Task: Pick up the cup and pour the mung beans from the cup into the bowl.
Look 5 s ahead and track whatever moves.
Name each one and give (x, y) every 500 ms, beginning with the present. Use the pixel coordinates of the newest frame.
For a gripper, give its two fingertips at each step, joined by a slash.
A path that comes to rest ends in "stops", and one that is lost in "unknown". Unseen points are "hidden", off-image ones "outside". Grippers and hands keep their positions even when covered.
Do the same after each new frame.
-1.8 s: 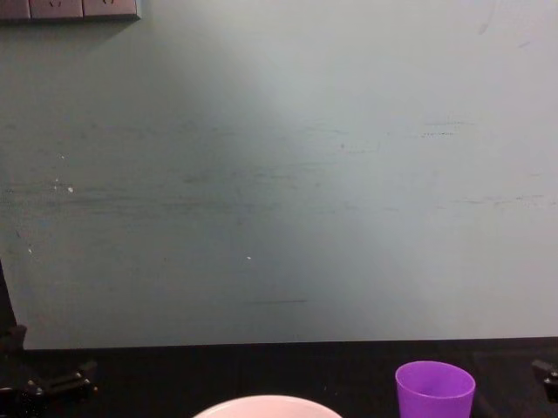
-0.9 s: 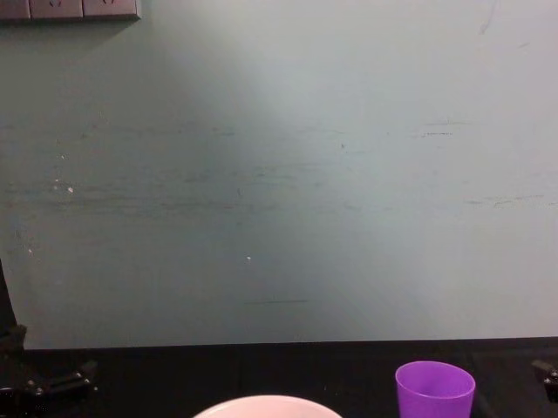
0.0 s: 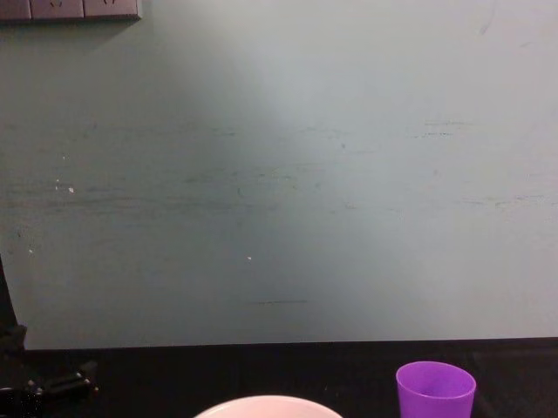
purple plastic cup: (434, 414) (434, 414) (425, 409) (425, 409) (426, 408) (426, 408) (425, 373) (426, 298) (428, 252) (427, 232) (426, 216)
right gripper: outside (445, 416)/(488, 403) (405, 416)/(447, 377) (395, 408)/(439, 371) (393, 403)/(433, 371) (394, 402)/(429, 374) (392, 363)/(428, 338) (393, 286)/(430, 265) (394, 238)/(432, 220) (393, 216)/(432, 200) (392, 199)/(432, 184)

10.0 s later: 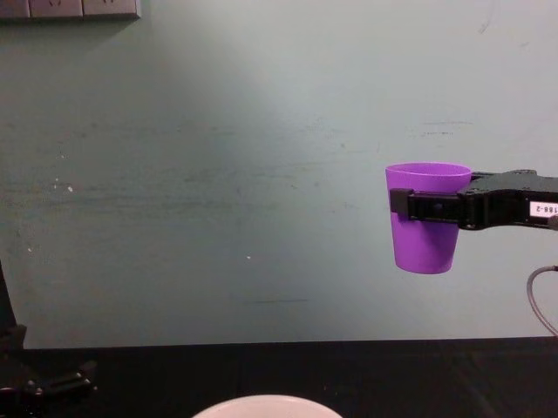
purple plastic cup: (426, 218) (426, 218) (426, 218) (422, 220) (400, 237) (373, 271) (345, 305) (339, 315) (335, 323) (333, 333) (330, 337)
mung beans: hidden hidden hidden hidden hidden hidden (354, 313) hidden (342, 335) (330, 357) (317, 377)
right gripper: (392, 200)/(432, 185) (392, 200)/(432, 185) (392, 200)/(432, 185) (388, 204)/(427, 188) (368, 228)/(401, 204) (345, 280)/(371, 233) (322, 333)/(340, 262) (324, 349)/(326, 276) (334, 355)/(315, 284) (340, 361)/(305, 298) (343, 361)/(298, 309)

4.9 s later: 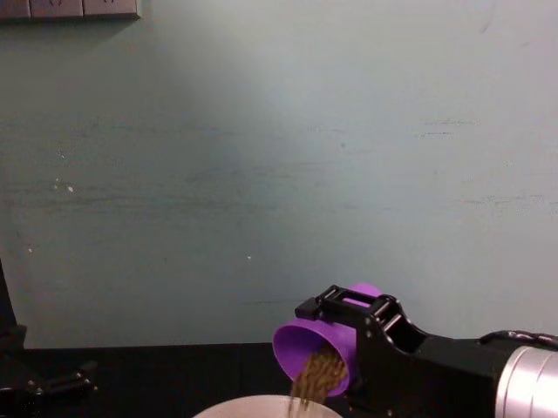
purple plastic cup: (330, 339) (329, 328) (328, 318) (349, 307) (391, 330) (427, 361) (423, 391) (417, 399) (415, 404) (414, 410) (415, 414)
right gripper: (344, 364)/(299, 310) (343, 351)/(295, 307) (343, 338)/(291, 304) (353, 338)/(318, 282) (375, 345)/(377, 297) (395, 357)/(429, 326) (395, 384)/(427, 354) (390, 397)/(420, 362) (389, 404)/(418, 368) (386, 411)/(419, 373) (385, 403)/(426, 358)

